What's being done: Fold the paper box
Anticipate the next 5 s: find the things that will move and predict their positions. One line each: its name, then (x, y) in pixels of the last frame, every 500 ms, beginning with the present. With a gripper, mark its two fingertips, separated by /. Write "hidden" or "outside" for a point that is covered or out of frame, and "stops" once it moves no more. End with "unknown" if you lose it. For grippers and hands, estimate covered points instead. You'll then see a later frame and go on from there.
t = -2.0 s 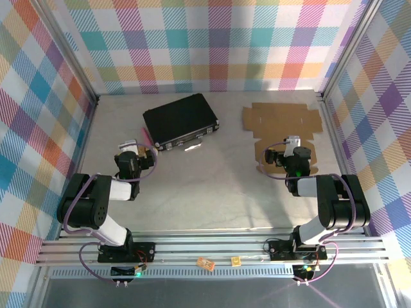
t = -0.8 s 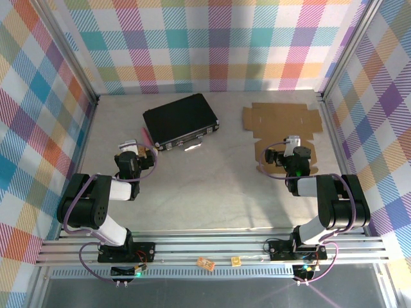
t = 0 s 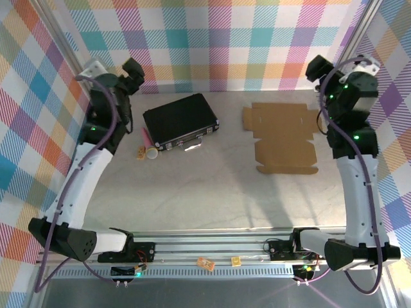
brown cardboard box blank: (283, 135) (283, 135) (283, 135) (283, 135) (283, 133) (283, 133) (283, 133) (263, 158) (259, 164) stops
robot's left gripper: (108, 81)/(130, 64) (184, 158)/(197, 147) (193, 155)/(205, 144) (194, 155)/(205, 145) (194, 155)/(205, 145) (194, 156)/(205, 146) (193, 160)/(204, 150) (194, 166)/(205, 157) (200, 164)/(213, 157) (210, 150)/(222, 147) (218, 142)/(228, 140)
robot's right gripper: (319, 61)/(343, 77) (280, 165)/(290, 183) (281, 166)/(284, 180) (281, 169)/(282, 178) (283, 170)/(283, 170) (278, 169)/(278, 169) (273, 145)/(276, 151) (244, 177)/(246, 183) (253, 145)/(257, 151) (257, 157)/(263, 162) (256, 159)/(262, 164)

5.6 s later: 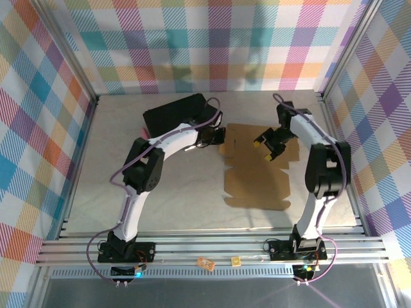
brown cardboard box blank: (258, 165) (251, 154) (247, 150) (246, 149) (242, 149) (238, 154) (236, 153) (234, 158) (233, 162) (232, 150) (232, 148)
robot's left gripper: (222, 140)/(222, 140) (210, 127)/(210, 127) (209, 128)/(210, 128) (210, 126)/(210, 127) (208, 127)/(209, 127) (207, 130)/(207, 130) (205, 129)/(205, 129) (193, 129)/(205, 132) (172, 112)/(179, 101) (195, 102)/(198, 93) (203, 103)/(207, 93)
robot's right gripper: (257, 147)/(265, 157) (255, 108)/(258, 123) (249, 97)/(249, 114) (250, 102)/(250, 115) (250, 107)/(250, 111) (247, 113)/(247, 122) (245, 113)/(245, 120) (241, 119)/(241, 119) (233, 125)/(233, 125) (234, 110)/(234, 110) (235, 107)/(235, 107)

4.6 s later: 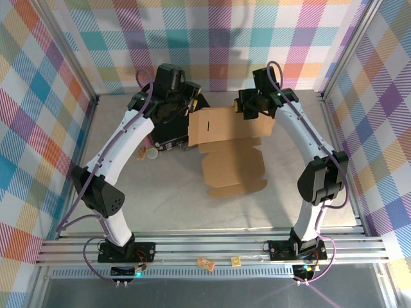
robot's left gripper: (196, 101)/(199, 91) (204, 103)/(207, 93) (207, 109)/(210, 99) (210, 111)/(213, 100) (215, 111)/(217, 104) (217, 108)/(217, 108) (187, 115)/(195, 104) (193, 159)/(207, 159) (199, 148)/(211, 148) (208, 143)/(210, 143) (212, 142)/(214, 142)

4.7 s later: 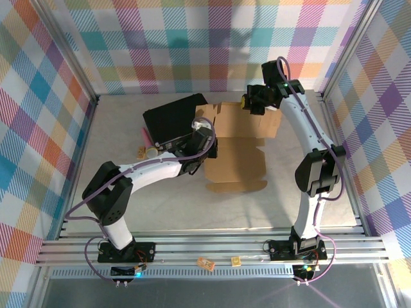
brown cardboard box blank: (236, 143) (237, 144) (237, 145) (236, 145) (235, 144) (240, 150) (237, 152) (236, 151) (235, 148) (234, 145) (237, 145)
robot's left gripper: (210, 142)/(211, 142) (212, 145)/(214, 146) (209, 144)/(216, 145) (212, 144)/(230, 146) (189, 130)/(203, 126) (183, 128)/(185, 127) (179, 138)/(188, 135) (171, 126)/(182, 121) (166, 140)/(178, 135) (178, 154)/(185, 153) (197, 154)/(204, 155)
robot's right gripper: (242, 105)/(242, 105) (241, 106)/(241, 106) (240, 107)/(240, 107) (241, 105)/(241, 105) (240, 105)/(240, 105) (235, 107)/(235, 107) (226, 117)/(226, 117) (218, 104)/(218, 104) (215, 119)/(215, 119) (219, 122)/(219, 122) (219, 122)/(219, 122)

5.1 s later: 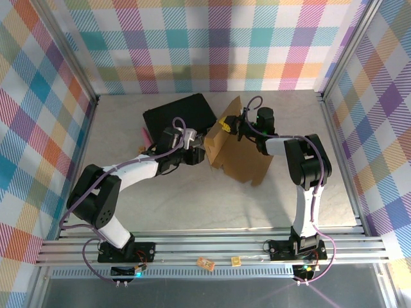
brown cardboard box blank: (238, 145) (239, 144) (240, 144) (240, 144) (242, 142) (246, 140) stops
robot's left gripper: (198, 153)/(205, 154) (200, 154)/(208, 156) (203, 155)/(213, 157) (207, 153)/(216, 156) (210, 153)/(218, 155) (214, 153)/(221, 155) (216, 149)/(224, 151) (220, 145)/(228, 147) (218, 143)/(229, 145) (218, 141)/(226, 142) (214, 140)/(223, 140)
robot's right gripper: (219, 122)/(219, 122) (219, 121)/(219, 121) (219, 121)/(219, 121) (219, 120)/(219, 120) (221, 120)/(221, 120) (226, 120)/(226, 120) (228, 118)/(228, 118) (228, 118)/(228, 118) (229, 118)/(229, 118) stops

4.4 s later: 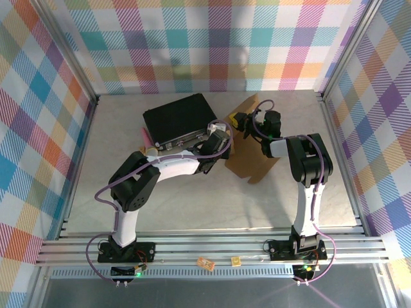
brown cardboard box blank: (249, 141) (247, 141) (246, 141) (245, 140) (243, 140) (240, 138) (231, 135) (224, 136) (219, 144) (215, 146) (214, 149)
robot's left gripper: (218, 142)/(225, 143) (215, 140)/(224, 141) (214, 136)/(218, 137) (214, 131)/(215, 131) (209, 129)/(214, 129) (209, 128)/(210, 128) (199, 126)/(201, 126) (190, 132)/(191, 132) (187, 142)/(188, 142) stops
robot's right gripper: (229, 117)/(229, 117) (231, 116)/(231, 116) (234, 117)/(234, 117) (235, 116)/(235, 116) (231, 117)/(231, 117) (232, 115)/(231, 121) (252, 89)/(258, 106) (259, 111)/(271, 121) (254, 129)/(266, 132) (254, 120)/(261, 129) (229, 111)/(232, 127)

